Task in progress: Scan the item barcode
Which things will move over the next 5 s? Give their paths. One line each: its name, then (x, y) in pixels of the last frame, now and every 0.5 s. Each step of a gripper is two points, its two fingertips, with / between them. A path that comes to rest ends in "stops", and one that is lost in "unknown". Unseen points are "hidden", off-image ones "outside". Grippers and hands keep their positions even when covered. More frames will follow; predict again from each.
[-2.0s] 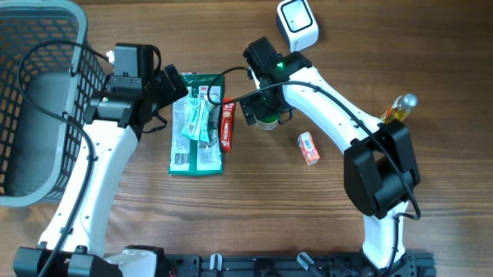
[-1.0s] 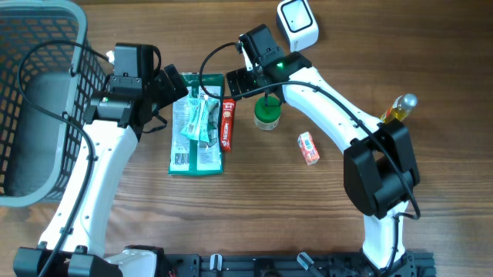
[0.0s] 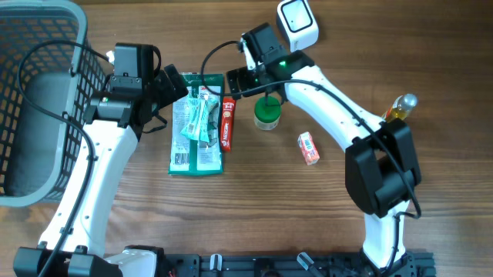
small jar with green lid: (267, 114) (267, 114) (267, 114) (267, 114) (267, 114) (268, 116) (274, 128) (277, 148) (270, 152) (274, 121) hidden
robot's right gripper: (233, 85)/(266, 76) (250, 96)/(283, 94) (249, 123)/(283, 114) (252, 110)/(287, 103) (253, 116)/(285, 110) (255, 117)/(278, 112) (268, 114)/(291, 112) (259, 146)/(283, 155) (253, 146)/(276, 161) (259, 113)/(283, 122) (280, 59)/(306, 59)

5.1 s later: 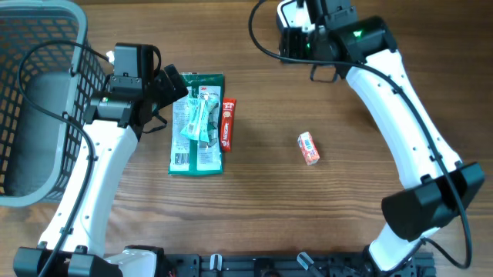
small jar with green lid: hidden hidden hidden hidden hidden (351, 84) (350, 107) (351, 141) stops
robot's right gripper: (282, 45)/(309, 44) (287, 20)/(311, 17) outside outside outside (329, 49)/(358, 48) (342, 113)/(372, 117) (338, 138)/(363, 141) (339, 141)/(364, 144) (338, 102)/(368, 103) (319, 126)/(322, 126)

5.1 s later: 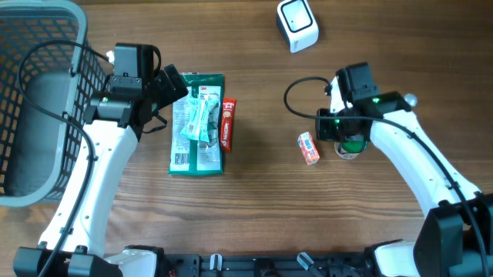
small pink tissue pack: (308, 148) (308, 148) (291, 155) (291, 155) (291, 156) (291, 156) (289, 157) stops
robot's right gripper: (319, 132)/(321, 133) (318, 141)/(319, 141) (299, 149)/(304, 149) (298, 156)/(306, 156) (297, 150)/(306, 150) (298, 156)/(303, 156) (298, 156)/(301, 156) (291, 147)/(301, 147) (291, 154)/(303, 155) (292, 157)/(303, 156) (294, 159)/(299, 159)

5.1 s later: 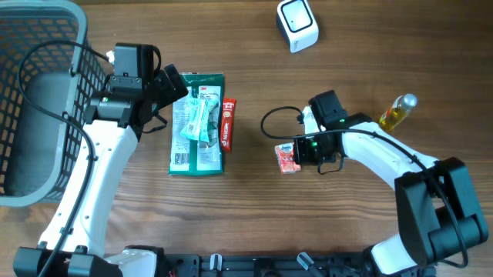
small pink tissue pack: (287, 158) (279, 142) (288, 152) (292, 159) (289, 152) (300, 139) (329, 89) (344, 25) hidden hidden hidden
robot's right gripper: (295, 159)/(295, 159) (286, 136)/(286, 136) (301, 153)/(301, 153) (303, 156)/(303, 156) (303, 156)/(303, 156) (307, 141)/(308, 141) (350, 91)/(351, 91) (331, 11)/(331, 10) (310, 9)/(311, 9) (316, 17)/(316, 17) (359, 56)/(360, 56)

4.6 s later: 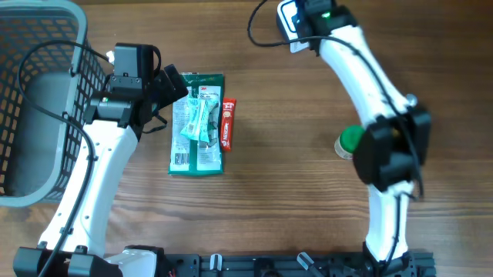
red coffee stick sachet: (227, 124) (227, 124) (227, 124) (227, 124) (227, 124) (227, 123) (241, 124) (264, 126) (277, 129) stops
robot's right gripper: (322, 15)/(322, 15) (355, 71)/(357, 71) (337, 102)/(346, 101) (261, 97)/(280, 95) (218, 120)/(233, 120) (224, 138)/(233, 139) (231, 134)/(231, 134) (265, 137)/(265, 137) (284, 130)/(285, 129) (261, 142)/(290, 133) (272, 141)/(285, 138)

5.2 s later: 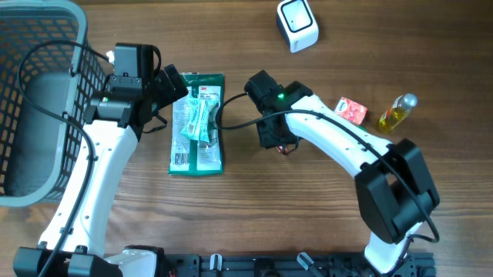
red coffee stick sachet: (277, 130) (277, 130) (277, 130) (277, 130) (257, 97) (250, 95) (255, 85) (251, 86) (247, 86) (245, 80) (242, 74)
robot's left gripper: (140, 98)/(176, 80) (140, 98)/(176, 80) (140, 98)/(176, 80) (140, 98)/(176, 80) (140, 98)/(176, 80) (151, 84)/(185, 66) (219, 62)/(231, 63) (247, 70)/(245, 86) (258, 76)/(257, 79) (256, 69)/(256, 69) (249, 56)/(249, 56)
robot's right gripper: (272, 141)/(284, 138) (273, 141)/(284, 139) (273, 143)/(284, 141) (279, 148)/(280, 148) (262, 122)/(263, 122) (256, 122)/(256, 122) (259, 115)/(259, 115) (257, 115)/(256, 115) (251, 119)/(251, 118) (247, 110)/(247, 102) (248, 113)/(246, 100)

